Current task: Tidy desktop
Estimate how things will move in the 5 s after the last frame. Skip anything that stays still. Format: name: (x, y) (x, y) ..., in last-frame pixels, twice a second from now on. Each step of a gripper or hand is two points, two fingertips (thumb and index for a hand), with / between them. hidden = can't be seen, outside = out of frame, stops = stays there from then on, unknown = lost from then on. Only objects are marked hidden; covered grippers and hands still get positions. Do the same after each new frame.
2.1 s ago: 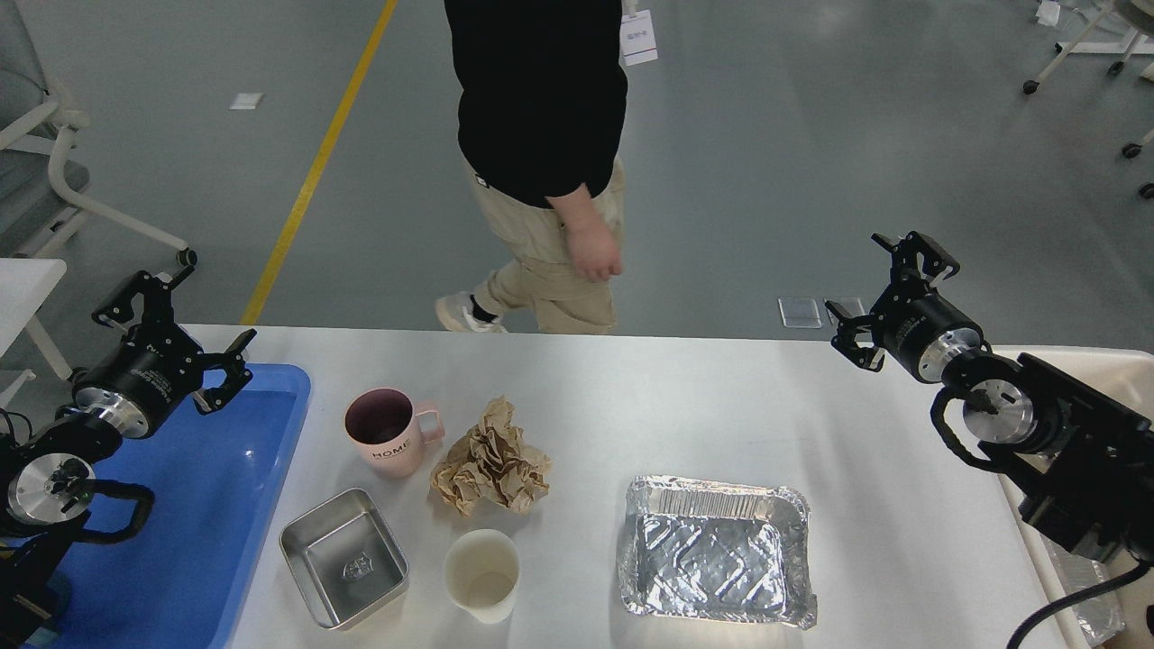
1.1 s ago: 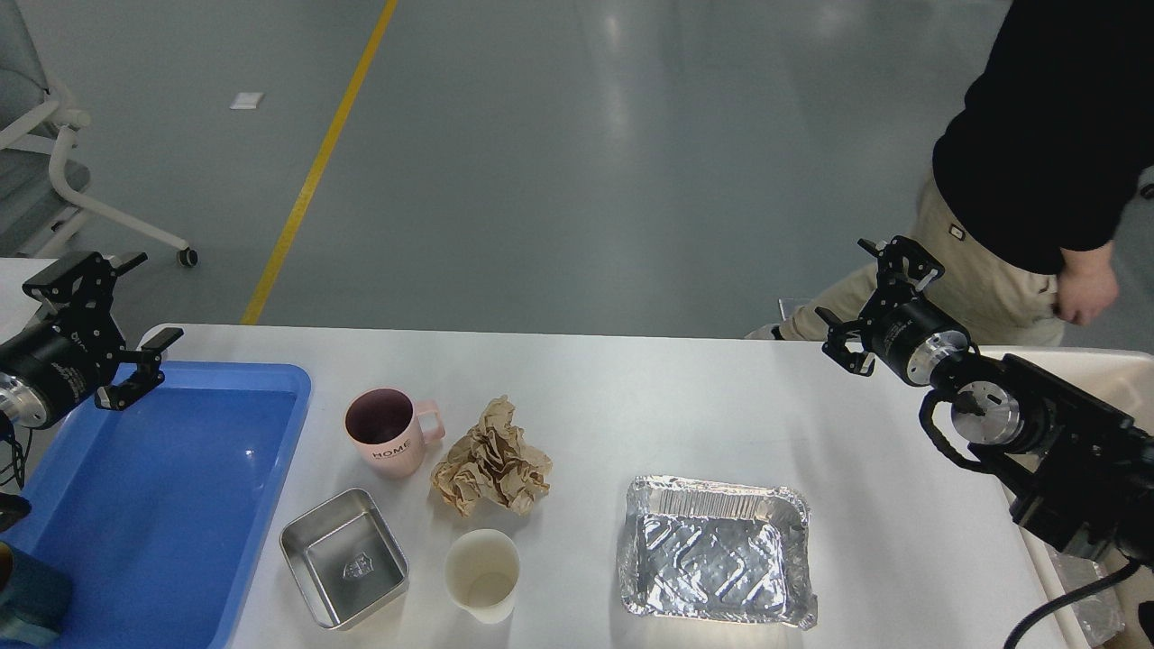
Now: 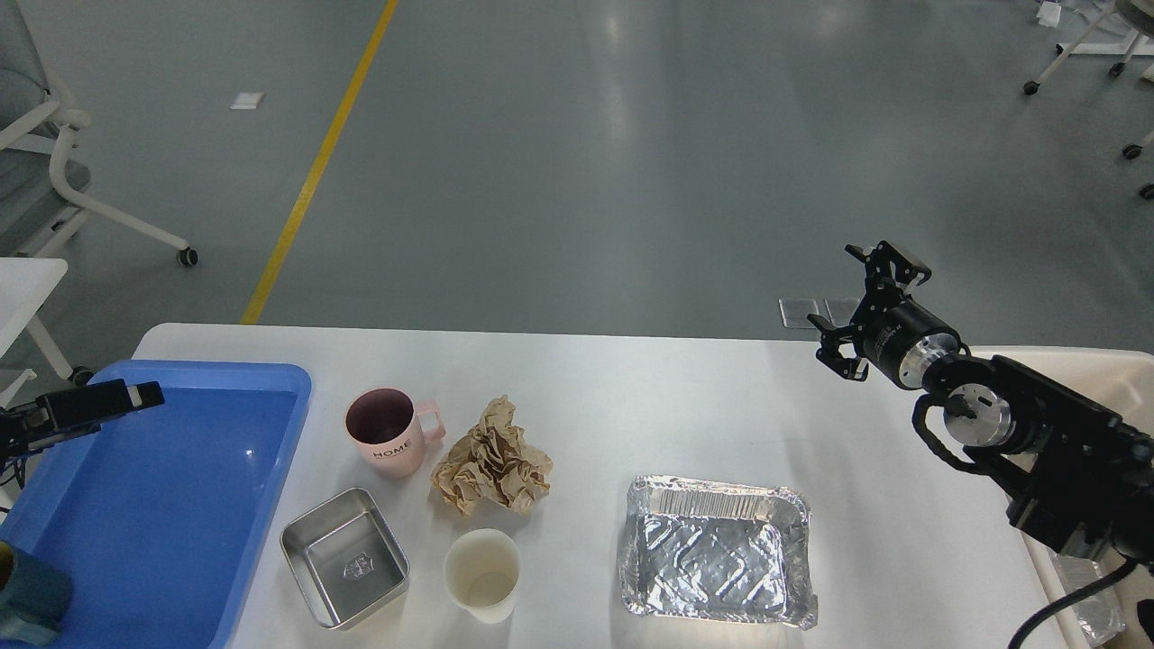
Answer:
pink mug: (389, 433) (389, 433) (389, 433) (389, 433) (389, 433) (389, 433) (388, 434) (385, 436) (379, 407) (306, 368) (162, 407)
robot's left gripper: (159, 381)/(98, 407) (136, 395)/(71, 425) (130, 408)/(67, 459) (212, 373)/(152, 403) (346, 377)/(299, 388) (379, 392)/(331, 397) (366, 414)/(344, 415) (347, 418)/(345, 418) (368, 407)/(367, 407) (242, 343)/(240, 344) (112, 380)/(109, 381)
robot's right gripper: (847, 245)/(813, 308) (836, 245)/(805, 308) (833, 243)/(802, 307) (822, 233)/(790, 297) (819, 231)/(788, 296) (827, 235)/(796, 299) (831, 235)/(800, 300) (835, 237)/(804, 301) (831, 241)/(802, 305) (821, 246)/(794, 310) (809, 239)/(783, 304)

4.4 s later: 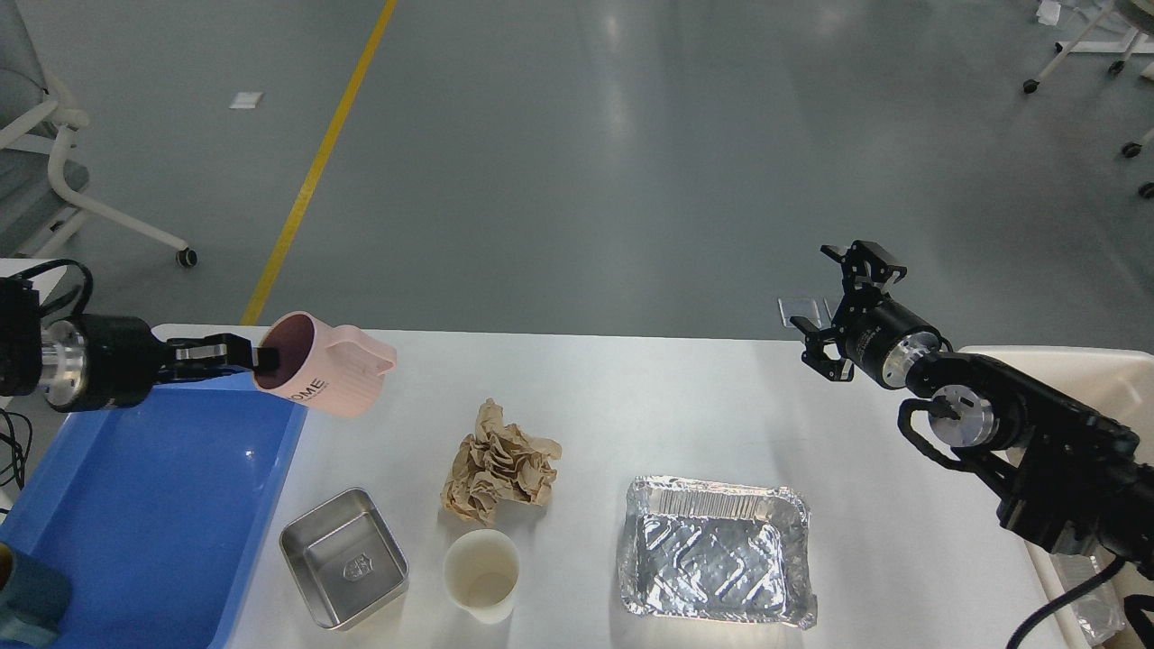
pink mug: (325, 364) (172, 396) (95, 482) (124, 554) (133, 590) (142, 600) stops
robot's left gripper: (265, 345)/(263, 346) (121, 363)/(118, 364) (33, 461)/(29, 460) (82, 522)/(78, 522) (87, 562)/(82, 561) (137, 573)/(76, 565) (155, 379)/(103, 417) (123, 321)/(91, 381) (163, 333)/(137, 393) (131, 441)/(80, 501) outside
robot's right gripper: (822, 245)/(795, 310) (812, 241)/(786, 305) (797, 233)/(771, 298) (801, 226)/(775, 292) (808, 226)/(781, 292) (812, 225)/(786, 291) (810, 223)/(785, 289) (808, 227)/(785, 293) (807, 230)/(785, 296) (803, 235)/(782, 301) (797, 237)/(777, 303)

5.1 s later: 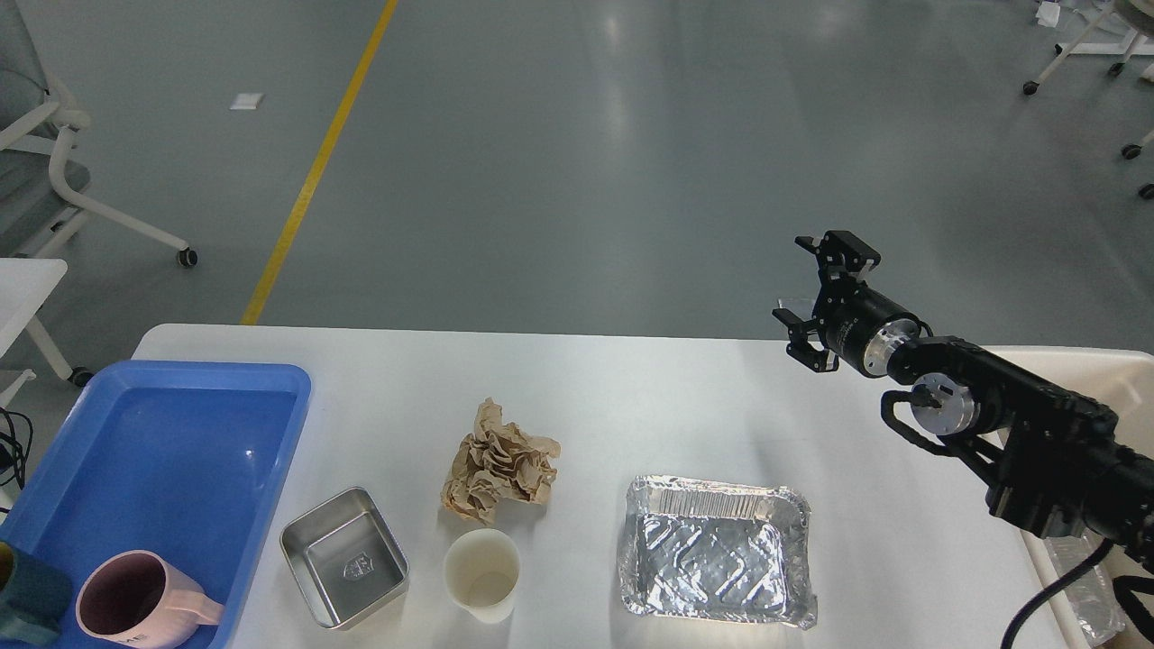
small steel tray: (343, 559) (343, 559) (343, 559) (343, 559) (343, 559) (340, 553) (324, 481) (202, 368) (58, 418) (58, 446) (132, 460)
robot's left gripper: (3, 445)/outside (154, 435)/(76, 427) (276, 464)/(225, 420) (320, 512)/(290, 462) (334, 510)/(325, 495) (335, 508)/(335, 508) (306, 443)/(305, 442) (146, 337)/(143, 337) outside (4, 427)/outside (102, 445)/(98, 445)
robot's right gripper: (797, 237)/(777, 303) (800, 236)/(779, 302) (798, 235)/(777, 301) (806, 236)/(784, 302) (816, 232)/(795, 298) (821, 234)/(799, 300) (816, 237)/(794, 303) (816, 236)/(795, 302) (815, 234)/(794, 301) (821, 240)/(799, 306) (822, 244)/(801, 310)

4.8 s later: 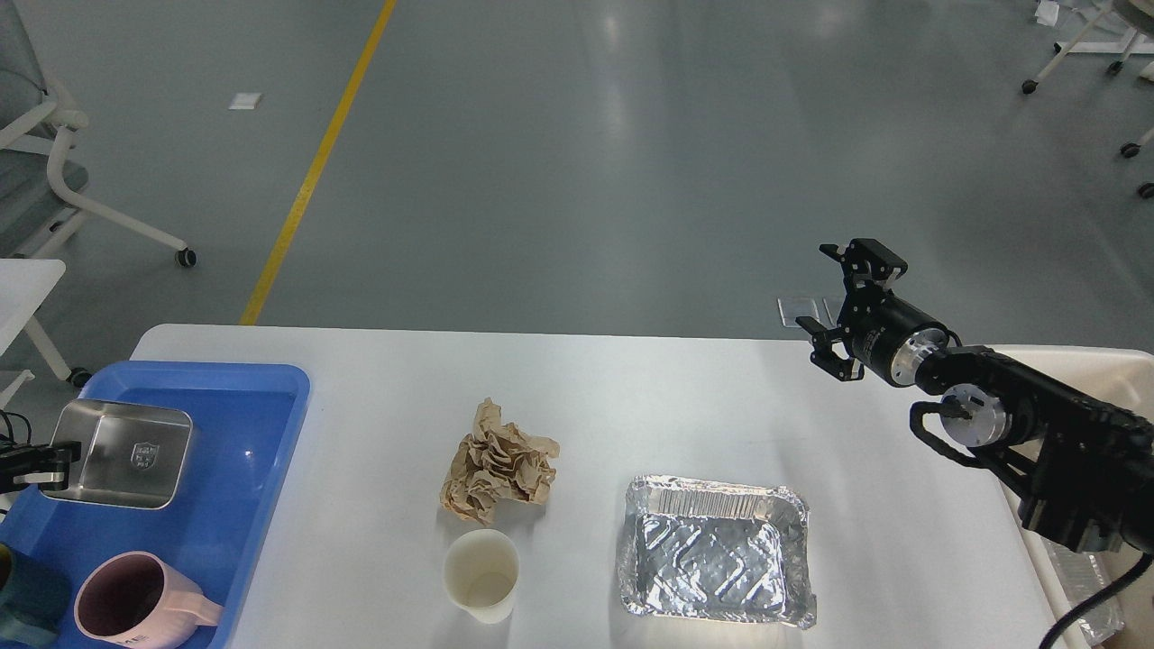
small steel tray: (117, 452) (155, 473) (172, 482) stops
robot's left gripper: (73, 440)/(69, 440) (115, 458)/(109, 458) (122, 456)/(104, 454) (134, 432)/(66, 433) (81, 327)/(27, 374) (123, 163)/(134, 235) (183, 167)/(231, 237) (205, 203)/(268, 262) (178, 195)/(246, 255) (194, 196)/(259, 257) (230, 195)/(286, 258)
robot's right gripper: (822, 244)/(801, 310) (822, 246)/(801, 312) (822, 246)/(801, 312) (822, 245)/(800, 311) (821, 247)/(801, 312) (818, 245)/(800, 311) (837, 237)/(818, 303) (874, 226)/(854, 294) (923, 241)/(920, 310) (1039, 346)/(1074, 402) (1151, 460)/outside

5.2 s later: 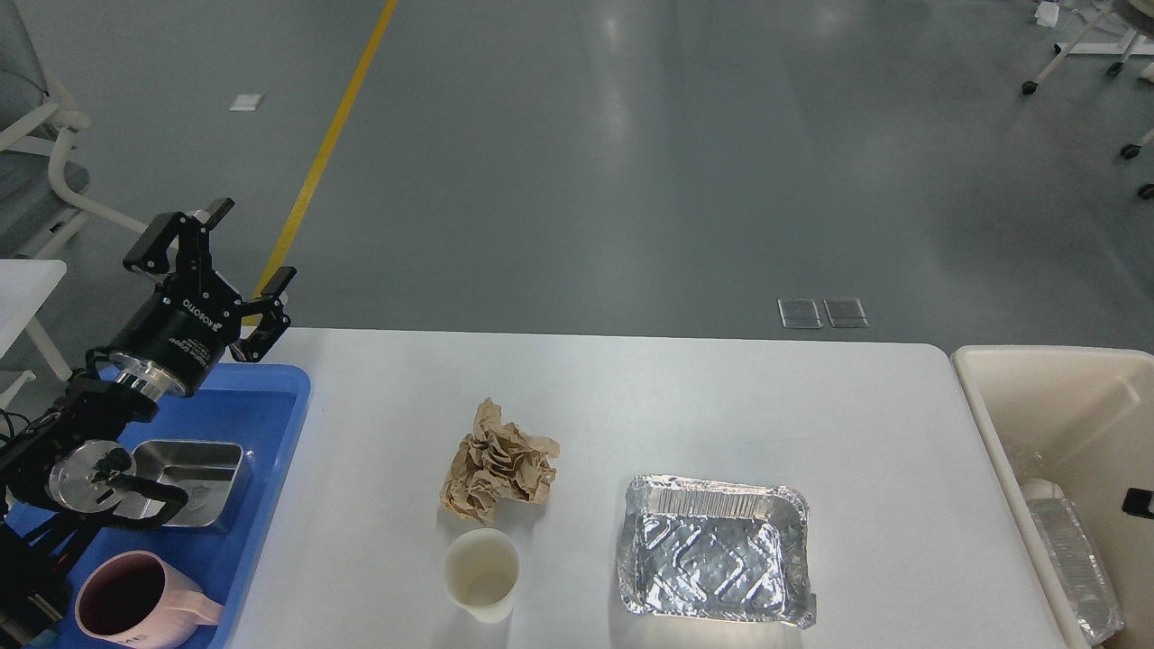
aluminium foil tray: (716, 552) (716, 552) (716, 552) (716, 552) (716, 552) (713, 552) (691, 553) (684, 563) (757, 510) (781, 436) (772, 404)
hand on the left: outside outside outside outside outside outside outside outside (1134, 123)/(1123, 128) (1059, 140)/(1047, 148) (980, 134)/(969, 139)
robot's left gripper: (232, 201)/(287, 263) (182, 184)/(239, 250) stops
robot's right gripper: (1114, 495)/outside (969, 549)/(1033, 581) (859, 559)/(914, 588) (808, 553)/(861, 574) (762, 548)/(813, 568) (743, 554)/(772, 564) (735, 558)/(735, 558) (744, 558)/(744, 558) (815, 501)/(815, 501) (849, 430)/(850, 431) (839, 396)/(840, 396)

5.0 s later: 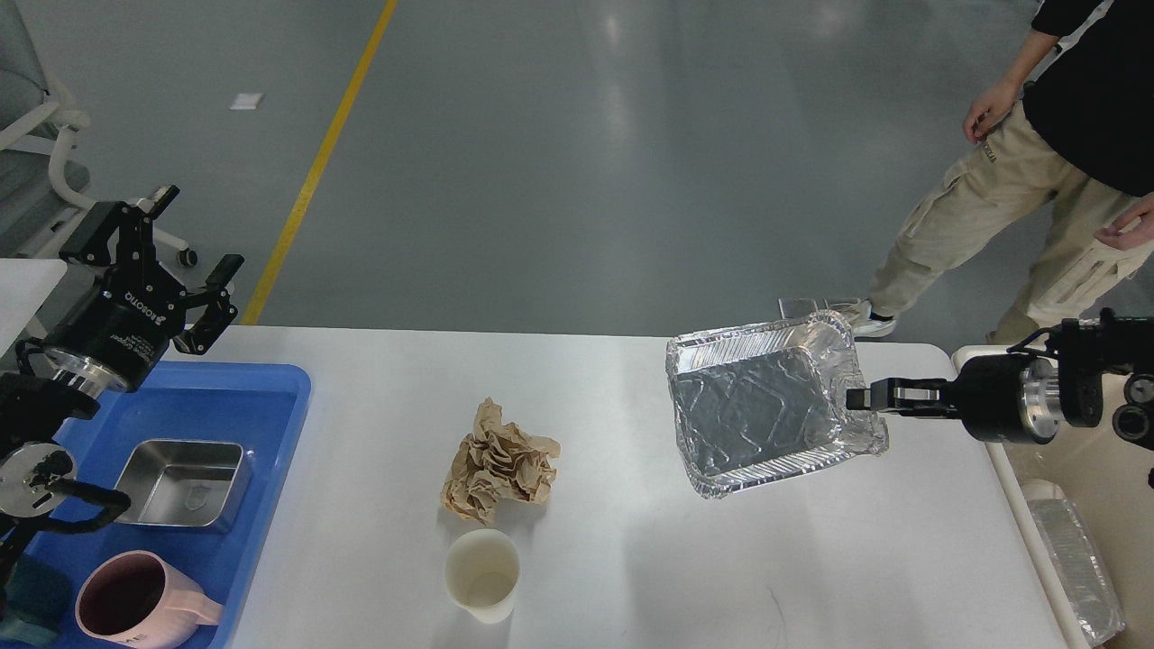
aluminium foil tray: (772, 404) (759, 402) (750, 400) (753, 401) (754, 399) (755, 397) (753, 386) (748, 377) (744, 370) (740, 378) (741, 391)
hand on the left: (979, 133)/(968, 139) (846, 137)/(837, 144) (835, 160)/(826, 167) (836, 153)/(827, 162) (841, 151)/(832, 160) (847, 148)/(838, 157) (820, 141)/(813, 150) (782, 132)/(777, 141) (737, 126)/(733, 135) (679, 132)/(673, 142) (718, 132)/(714, 142)
hand on the right: (1107, 227)/(1098, 238) (1044, 207)/(1043, 218) (1014, 214)/(1012, 225) (1014, 221)/(1012, 230) (1014, 224)/(1013, 235) (1015, 227)/(1013, 240) (970, 191)/(970, 207) (906, 141)/(909, 160) (827, 90)/(825, 106) (698, 48)/(666, 29) (689, 70)/(678, 0)
robot's left gripper: (176, 186)/(234, 250) (180, 186)/(234, 250) (187, 187)/(237, 251) (194, 191)/(236, 255) (173, 200)/(193, 264) (64, 236)/(24, 289) (9, 252)/outside (152, 370)/(79, 375) (277, 468)/(224, 426) (380, 487)/(349, 435) (456, 524)/(438, 463)
robot's right gripper: (839, 396)/(840, 396) (829, 402)/(829, 402) (821, 406)/(821, 406) (833, 413)/(833, 413) (835, 413)/(835, 413) (832, 407)/(832, 407) (827, 396)/(827, 396) (821, 384)/(821, 384) (820, 382)/(820, 382) (812, 389)/(812, 389) (819, 408)/(819, 408)

